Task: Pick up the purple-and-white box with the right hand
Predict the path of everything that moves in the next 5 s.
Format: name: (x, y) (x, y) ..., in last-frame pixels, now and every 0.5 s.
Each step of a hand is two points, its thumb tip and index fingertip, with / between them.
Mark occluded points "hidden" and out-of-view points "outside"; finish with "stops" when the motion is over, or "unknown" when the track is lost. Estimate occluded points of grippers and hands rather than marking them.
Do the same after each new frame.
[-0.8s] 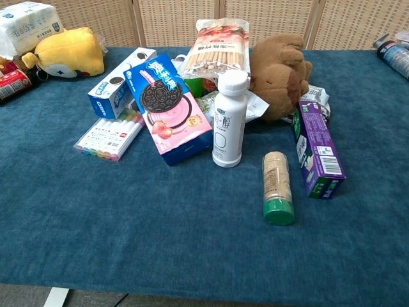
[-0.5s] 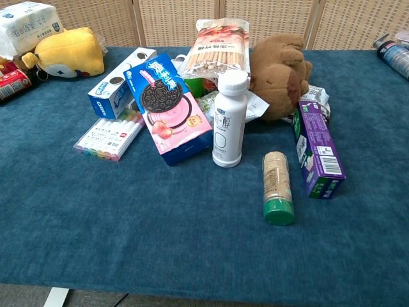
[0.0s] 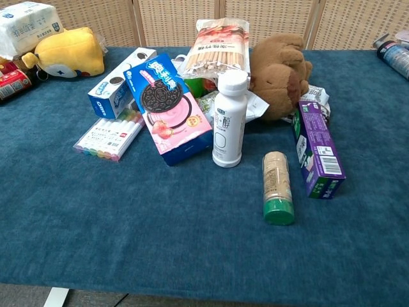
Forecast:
purple-and-white toothpaste box: (317, 147) (317, 147) (317, 147) (317, 147) (317, 147) (317, 147) (327, 142) (336, 139) (343, 138) (350, 136) (352, 135)
right robot hand: outside (334, 150)/(323, 61) (319, 157)/(313, 71) (311, 157)/(314, 73) (306, 162)/(313, 78) (303, 170)/(309, 87) (322, 161)/(330, 82) (335, 152)/(342, 77) (344, 152)/(348, 81) (351, 152)/(352, 85) (344, 150)/(345, 105)

